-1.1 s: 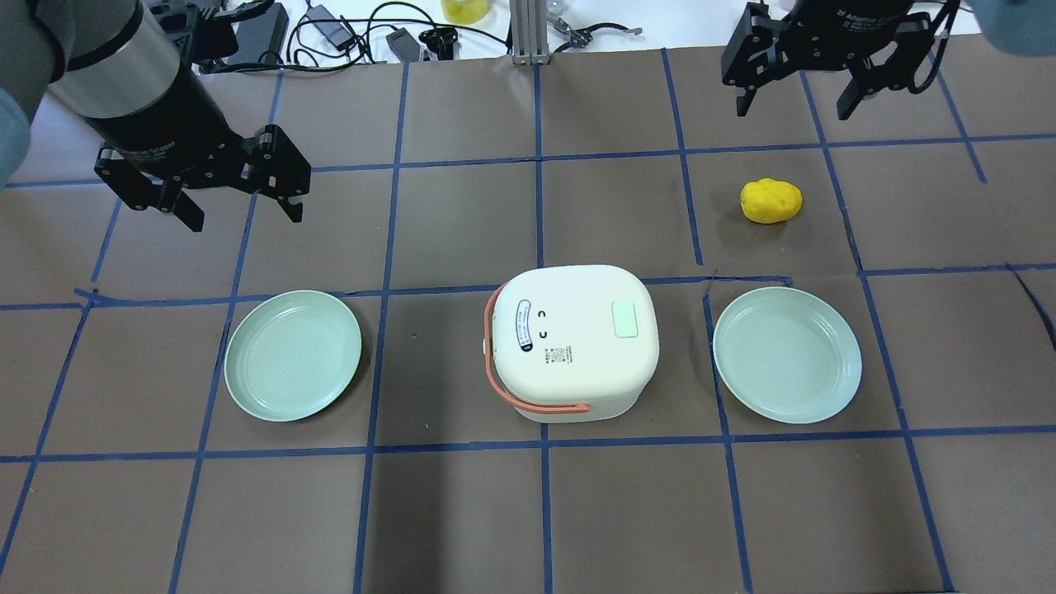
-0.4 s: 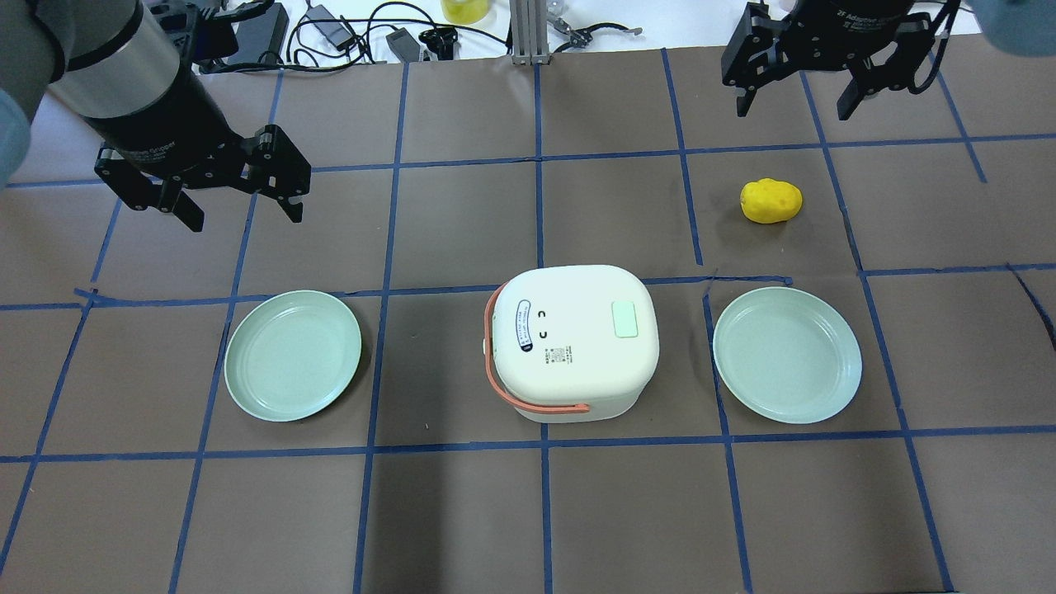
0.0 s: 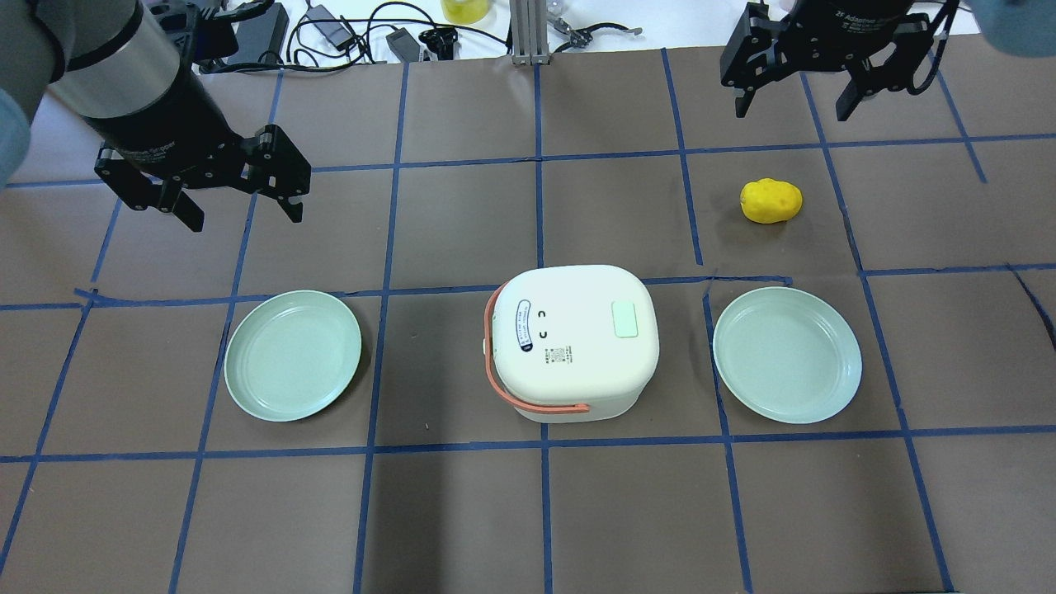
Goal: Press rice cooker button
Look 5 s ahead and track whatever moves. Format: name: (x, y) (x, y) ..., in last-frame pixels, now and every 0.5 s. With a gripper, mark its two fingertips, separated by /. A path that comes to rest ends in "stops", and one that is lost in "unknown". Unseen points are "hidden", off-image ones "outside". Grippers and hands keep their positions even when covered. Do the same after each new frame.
white rice cooker lid: (574, 333) (574, 333) (574, 333) (574, 333) (574, 333) (574, 333) (574, 333) (574, 333) (575, 330) (549, 309) (504, 300)
robot's right gripper: (743, 109)/(836, 113) (737, 115)/(830, 119) (693, 184)/(744, 185) (663, 263)/(665, 263) (645, 304)/(645, 304) (638, 324)/(638, 324) (630, 327)/(630, 327) (629, 328)/(629, 328) (624, 308)/(637, 308) (633, 205)/(704, 204) (697, 127)/(786, 131)

